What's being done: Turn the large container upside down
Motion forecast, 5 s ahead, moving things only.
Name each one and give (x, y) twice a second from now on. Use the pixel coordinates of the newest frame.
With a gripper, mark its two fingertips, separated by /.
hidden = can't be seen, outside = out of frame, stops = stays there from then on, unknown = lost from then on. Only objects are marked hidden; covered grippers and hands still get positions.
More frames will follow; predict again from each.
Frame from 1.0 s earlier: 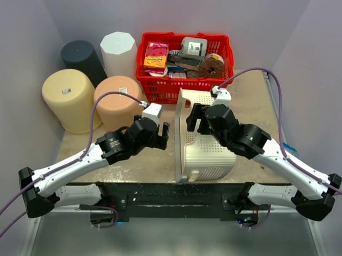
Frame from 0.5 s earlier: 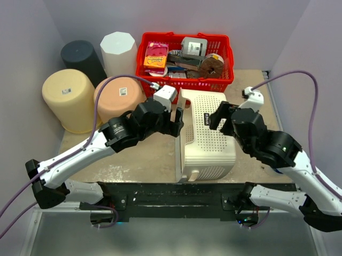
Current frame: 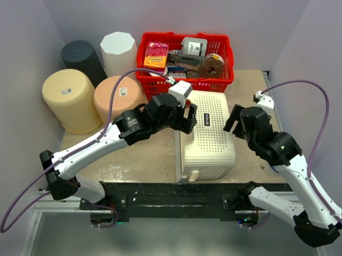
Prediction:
large cream perforated container: (205, 137) (205, 137) (203, 136) (200, 135) (198, 134) (195, 133) (193, 132) (187, 132) (177, 132) (187, 138) (198, 145)
left gripper: (193, 105)/(169, 101) (198, 108)/(179, 108) (194, 108)/(182, 109) (189, 108)/(181, 109) (185, 107)/(179, 108) (182, 106)/(176, 108) (179, 106)/(174, 108) (174, 108)/(168, 109) (161, 114)/(156, 114) (161, 121)/(156, 121) (163, 126)/(158, 126)
right gripper: (226, 130)/(236, 134) (222, 127)/(233, 132) (217, 125)/(227, 130) (213, 120)/(220, 127) (213, 117)/(219, 125) (210, 115)/(217, 124) (209, 115)/(216, 124) (206, 114)/(213, 122) (195, 113)/(203, 122) (183, 114)/(193, 123) (173, 116)/(185, 124)

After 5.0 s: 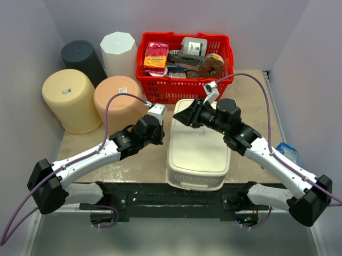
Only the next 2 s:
large cream perforated container: (198, 145) (200, 145) (199, 144) (196, 137) (192, 131)
left gripper: (163, 126)/(158, 126) (169, 129)/(161, 118) (182, 133)/(172, 118) (181, 128)/(174, 113) (180, 124)/(175, 109)
right gripper: (173, 116)/(185, 124) (200, 120)/(212, 126) (222, 129)/(233, 134) (213, 124)/(225, 129) (205, 119)/(218, 124)

